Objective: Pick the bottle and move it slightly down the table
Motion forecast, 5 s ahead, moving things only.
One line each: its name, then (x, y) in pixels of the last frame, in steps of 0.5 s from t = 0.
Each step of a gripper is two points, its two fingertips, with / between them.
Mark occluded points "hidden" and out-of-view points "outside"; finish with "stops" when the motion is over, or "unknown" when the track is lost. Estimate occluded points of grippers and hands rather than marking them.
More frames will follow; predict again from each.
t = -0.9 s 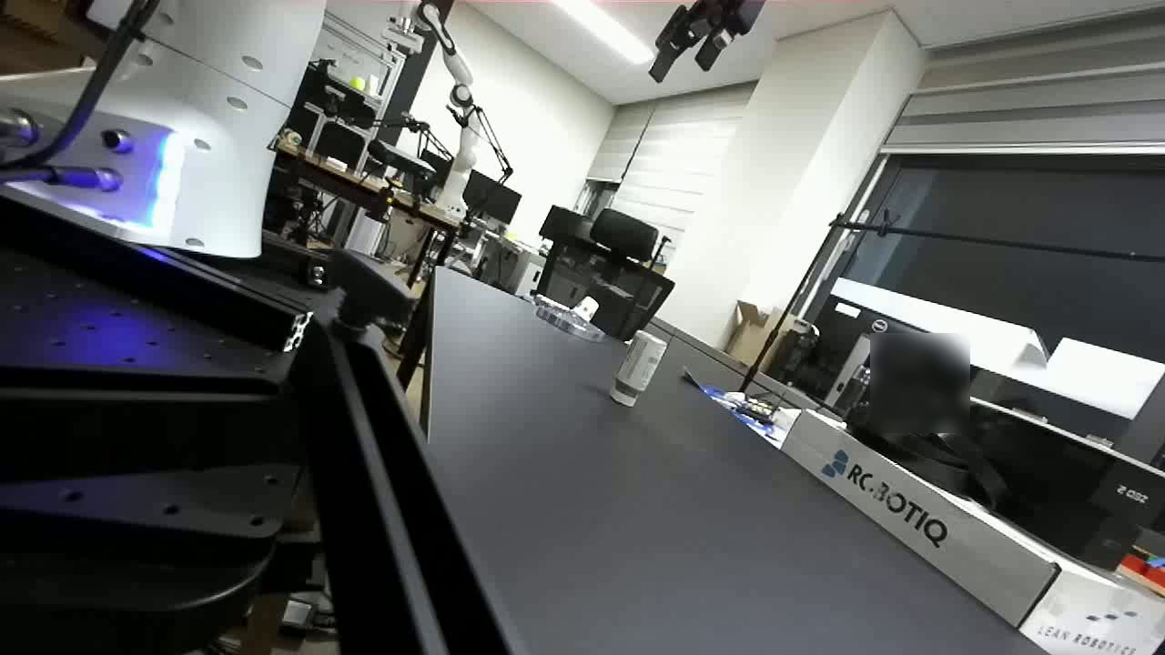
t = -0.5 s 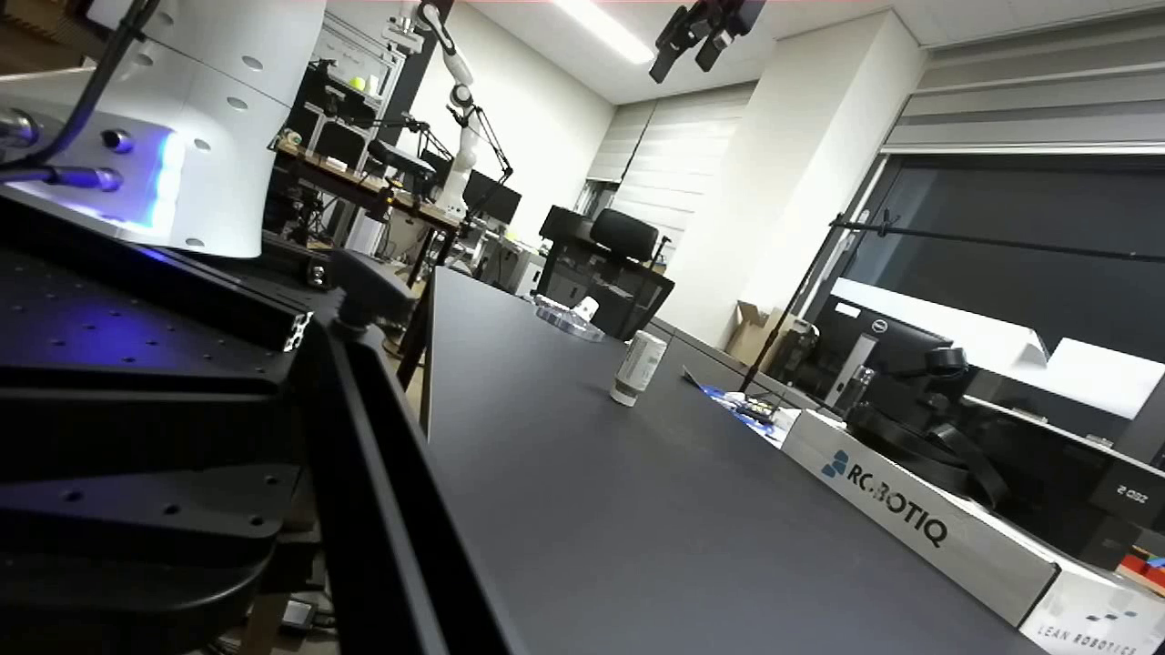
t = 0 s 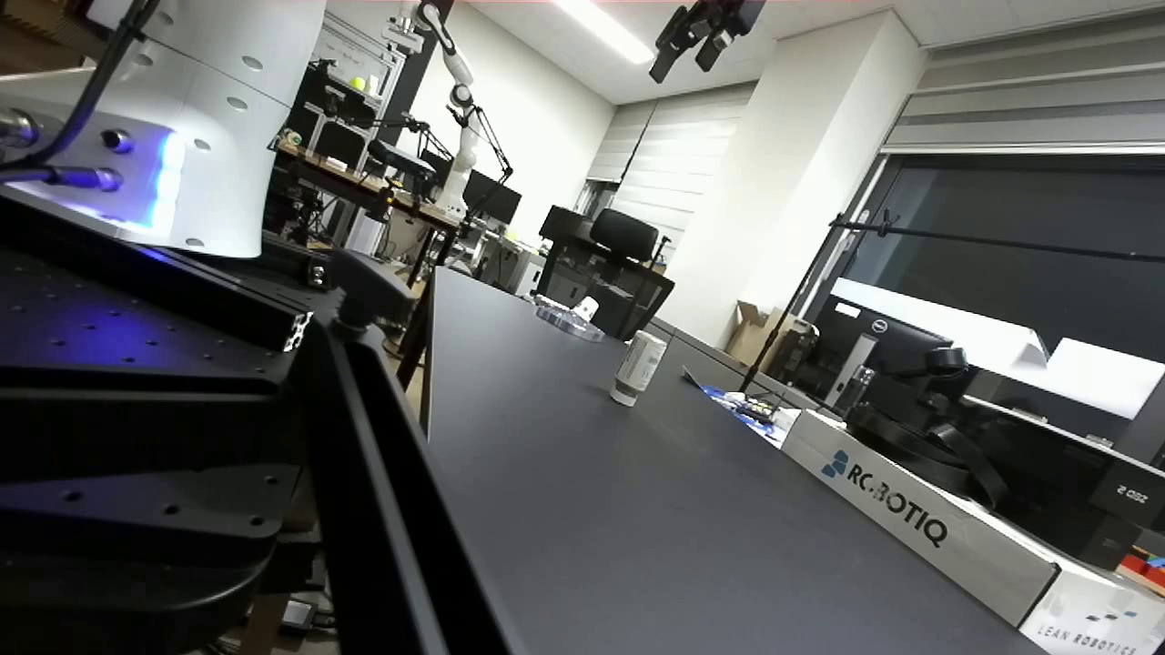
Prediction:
small white bottle: (637, 368) (637, 368) (637, 368) (637, 368) (637, 368) (637, 368) (638, 364) (642, 335) (648, 295) (640, 240) (598, 245)
gripper: (702, 68)/(659, 80) (728, 121)/(684, 126) (720, 242)/(681, 234) (684, 305)/(651, 289) (666, 327)/(634, 309) (662, 338)/(630, 319) (665, 347)/(633, 329) (655, 351)/(635, 340) (673, 276)/(651, 269) (662, 216)/(641, 211) (615, 222)/(598, 216)

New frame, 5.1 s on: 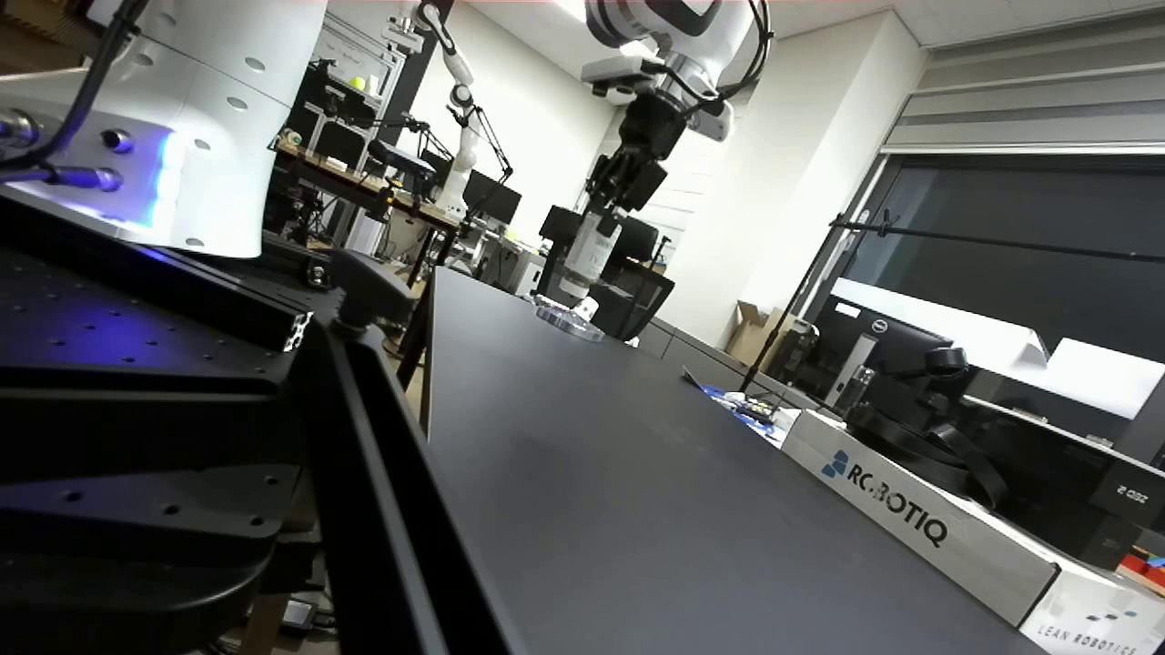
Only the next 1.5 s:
small white bottle: (590, 255) (561, 306) (546, 335) (544, 333)
gripper: (606, 234)/(589, 227) (575, 288)/(561, 278) (561, 316)/(547, 305) (568, 306)/(549, 292)

